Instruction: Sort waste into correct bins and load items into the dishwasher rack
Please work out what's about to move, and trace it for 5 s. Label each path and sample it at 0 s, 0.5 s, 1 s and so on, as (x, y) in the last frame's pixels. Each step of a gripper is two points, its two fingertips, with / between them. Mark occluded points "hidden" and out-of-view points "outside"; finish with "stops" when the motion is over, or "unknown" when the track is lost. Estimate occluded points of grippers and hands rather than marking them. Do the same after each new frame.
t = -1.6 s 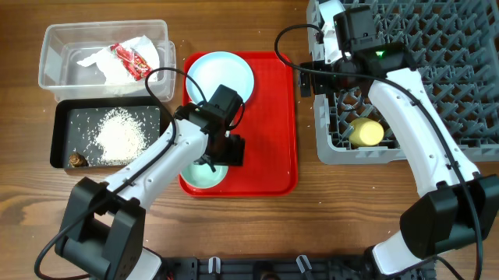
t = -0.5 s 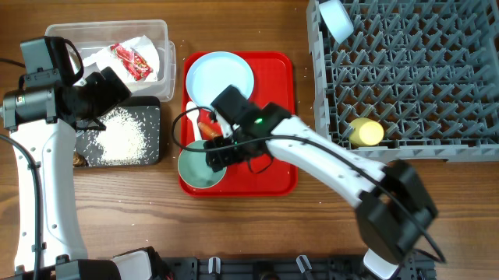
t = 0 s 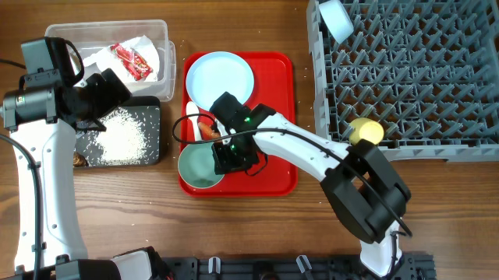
green bowl: (202, 164) (241, 117) (278, 72) hidden (375, 43) (365, 49) (353, 63) (343, 72) hidden hidden hidden
robot's left gripper: (93, 115)/(125, 90) (92, 116)/(126, 89) (94, 114)/(127, 87) (95, 113)/(128, 86) (95, 112)/(127, 85) (95, 112)/(127, 84) (94, 110)/(127, 82) (94, 109)/(126, 81) (95, 112)/(127, 85) (125, 111)/(162, 91) (158, 108)/(195, 96)
robot's right gripper: (216, 172)/(227, 170) (228, 163)/(229, 163) (319, 67)/(320, 67) (395, 44)/(395, 44) (383, 44)/(383, 44) (379, 49)/(380, 49) (352, 71)/(366, 63) (330, 76)/(362, 56) (276, 71)/(313, 49) (258, 80)/(292, 62) (256, 69)/(286, 59)

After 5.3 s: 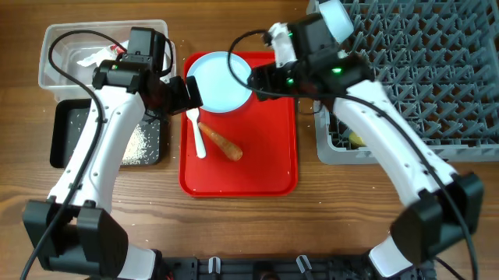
orange carrot: (221, 142) (221, 142) (221, 142) (221, 143) (217, 131) (215, 129) (212, 126) (212, 126) (212, 126) (206, 120) (198, 113)
robot's left gripper: (161, 112)/(198, 100) (195, 129)/(227, 123) (217, 152)/(240, 146) (223, 153)/(233, 150) (215, 141)/(226, 139) (145, 119)/(157, 112) (168, 106)/(188, 100) (209, 125)/(229, 123) (208, 125)/(224, 124) (213, 128)/(220, 128) (210, 119)/(216, 119)
robot's right gripper: (248, 84)/(277, 74) (275, 71)/(304, 70) (285, 75)/(314, 76) (285, 78)/(314, 79) (284, 79)/(315, 80) (284, 79)/(315, 80) (285, 79)/(315, 80) stops

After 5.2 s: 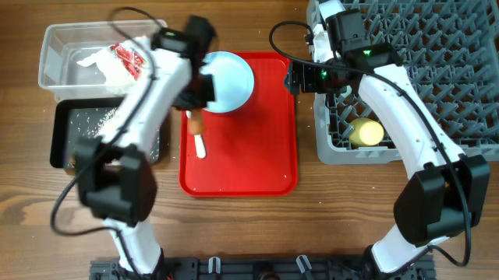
orange carrot: (195, 110) (104, 110) (119, 129) (122, 137) stops
light blue plate: (220, 82) (220, 82) (220, 82) (220, 82) (220, 82) (220, 82) (228, 89) (237, 99) (262, 93) (334, 64) (391, 41)
robot's left gripper: (190, 106)/(196, 106) (101, 108)/(105, 103) (117, 131)/(120, 125) (116, 147)/(127, 117) (103, 121)/(124, 88) (128, 122)/(159, 98) stops
robot's right gripper: (285, 83)/(316, 82) (285, 83)/(316, 82) (285, 85)/(317, 84) (285, 84)/(317, 84) (271, 67)/(300, 66) (236, 83)/(259, 82) (242, 86)/(258, 85) (261, 90)/(265, 89) (296, 63)/(296, 63) outside (414, 24)/(430, 20)

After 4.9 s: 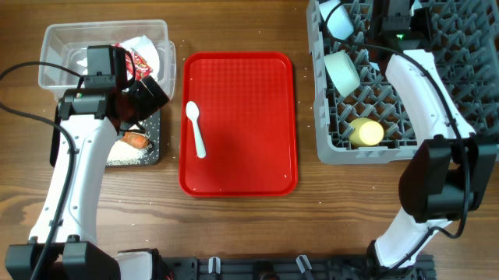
white plastic spoon: (196, 129) (196, 129) (196, 129) (196, 129) (196, 129) (196, 129) (196, 129) (198, 129) (210, 130) (219, 131) (216, 130)
robot's left gripper: (127, 121)/(160, 97) (127, 119)/(159, 95) (93, 131)/(118, 98) (78, 139)/(99, 103) (79, 142)/(101, 106) (79, 144)/(101, 109) (80, 145)/(102, 109) (80, 146)/(102, 111) stops
robot's right gripper: (424, 22)/(425, 21) (364, 21)/(410, 20) (213, 96)/(243, 80) (201, 130)/(222, 103) (174, 135)/(198, 109) (165, 143)/(195, 134) (164, 132)/(195, 126) (162, 139)/(192, 132) (178, 124)/(209, 124) (198, 113)/(234, 117) (201, 120)/(226, 127)

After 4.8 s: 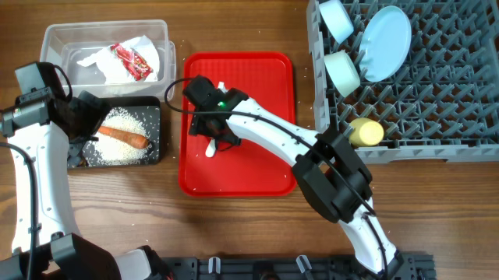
white plastic spoon: (219, 131) (211, 128) (207, 127) hidden hidden (423, 107) (412, 112) (395, 118) stops
robot's right gripper: (199, 129)/(228, 136) (210, 119)/(213, 120) (199, 117)/(211, 118) (198, 120)/(199, 120) (312, 41)/(313, 41) (408, 81)/(409, 81) (409, 89)/(432, 91) (379, 69)/(409, 90) (408, 56)/(379, 102) (370, 113)/(375, 162) (367, 111)/(409, 114)

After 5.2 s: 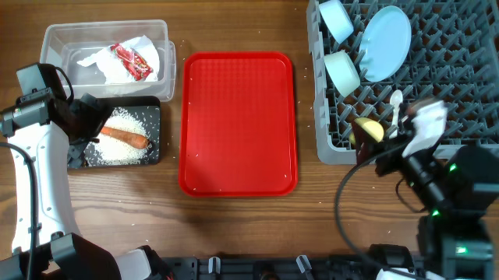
robot's left gripper: (84, 151)/(106, 116) (84, 151)/(106, 116) (84, 151)/(106, 116) (84, 151)/(106, 116) (80, 143)/(102, 107) (115, 121)/(143, 101) (118, 139)/(154, 132) (125, 152)/(159, 145) stops
robot's right gripper: (353, 121)/(398, 105) (339, 153)/(382, 137) (342, 149)/(384, 138) stops

